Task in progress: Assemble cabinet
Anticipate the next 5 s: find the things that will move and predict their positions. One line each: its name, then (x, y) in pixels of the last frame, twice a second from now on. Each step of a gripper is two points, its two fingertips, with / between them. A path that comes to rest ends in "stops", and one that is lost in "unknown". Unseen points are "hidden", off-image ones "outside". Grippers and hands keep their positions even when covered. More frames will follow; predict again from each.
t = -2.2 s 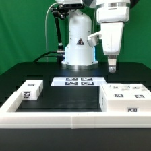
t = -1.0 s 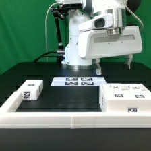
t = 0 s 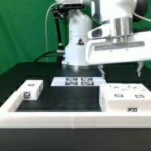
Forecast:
white cabinet body: (127, 99) (127, 99) (127, 99) (127, 99) (127, 99) (127, 99) (127, 98) (127, 97) (127, 95) (125, 96) (124, 98)
white cabinet door with handle: (117, 92) (117, 92) (117, 92) (117, 92) (117, 92) (117, 92) (117, 91) (116, 90) (117, 87) (115, 89) (114, 92)
white cabinet door with handle: (137, 92) (137, 92) (137, 92) (137, 92) (137, 92) (137, 92) (137, 92) (136, 91) (137, 88) (135, 89) (133, 92)
gripper: (106, 78)/(133, 76) (108, 87)/(135, 86) (107, 88)/(133, 87) (107, 95)/(134, 94) (105, 97)/(132, 96) (107, 97)/(132, 96) (114, 97)/(123, 97) (118, 97)/(119, 97) (119, 87)/(119, 87) (120, 78)/(120, 78) (120, 77)/(120, 77)

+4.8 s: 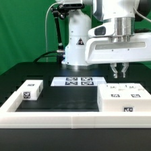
white cabinet body: (124, 98) (124, 98) (124, 98) (124, 98) (124, 98) (124, 98) (124, 98) (124, 97) (124, 95) (125, 93) (126, 87)
white cabinet door with handle: (114, 92) (114, 92) (114, 92) (114, 92) (114, 92) (114, 92) (114, 91) (114, 90) (115, 88) (116, 86) (117, 82)
white cabinet door with handle: (133, 92) (133, 92) (133, 92) (133, 92) (133, 92) (133, 92) (133, 91) (133, 90) (134, 88) (135, 86) (137, 82)
gripper: (120, 78)/(120, 78) (116, 78)/(124, 77) (105, 86)/(129, 85) (103, 90)/(130, 88) (101, 96)/(128, 96) (104, 97)/(126, 96) (112, 97)/(119, 96) (112, 96)/(119, 96) (114, 83)/(121, 83) (112, 84)/(120, 83) (116, 69)/(123, 68)

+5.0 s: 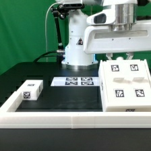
white cabinet door with handle: (117, 82) (117, 82) (118, 84) (117, 89) (116, 92) stops
white cabinet door with handle: (137, 82) (137, 81) (138, 84) (138, 89) (141, 92) stops
gripper: (116, 69)/(123, 68) (115, 69)/(122, 69) (118, 60)/(126, 60) (118, 59)/(126, 58) (118, 57)/(130, 57) (109, 58)/(139, 56) (92, 65)/(121, 64) (55, 71)/(82, 71) (56, 72)/(83, 71) (38, 76)/(65, 76) (21, 83)/(47, 83)

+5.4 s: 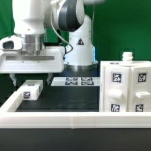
white cabinet top block: (31, 90) (31, 90) (32, 90) (59, 71) (93, 47) (120, 36) (120, 42) (128, 46) (129, 49) (130, 52) (130, 52)
gripper: (18, 85)/(43, 85) (19, 87)/(43, 87) (22, 88)/(40, 88) (40, 71)/(58, 71) (75, 41)/(95, 41) (109, 32)/(132, 34) (107, 36)/(130, 38) (115, 42)/(139, 44) (118, 45)/(142, 47) (117, 48)/(141, 50) (112, 48)/(145, 51)

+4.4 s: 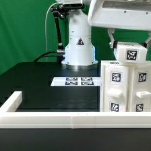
white cabinet door with handle: (141, 92) (141, 92) (141, 92) (141, 92) (140, 92) (141, 92) (143, 91) (142, 91) (142, 91) (142, 91) (144, 92)
gripper: (117, 48)/(141, 50) (114, 48)/(144, 50) (112, 47)/(147, 50) (111, 49)/(146, 50) (114, 50)/(140, 51) (116, 50)/(140, 51) (120, 50)/(143, 51) (124, 50)/(141, 52) (129, 50)/(138, 52) (132, 51)/(134, 53) (136, 50)/(136, 53)

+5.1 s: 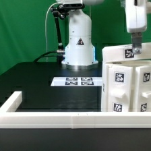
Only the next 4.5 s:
gripper: (136, 50)/(137, 53) (138, 41)/(143, 41) (137, 39)/(150, 38) (128, 40)/outside (123, 41)/outside (125, 40)/outside (125, 40)/(148, 37) (133, 42)/(138, 39) (135, 52)/(136, 49) (133, 56)/(135, 53)

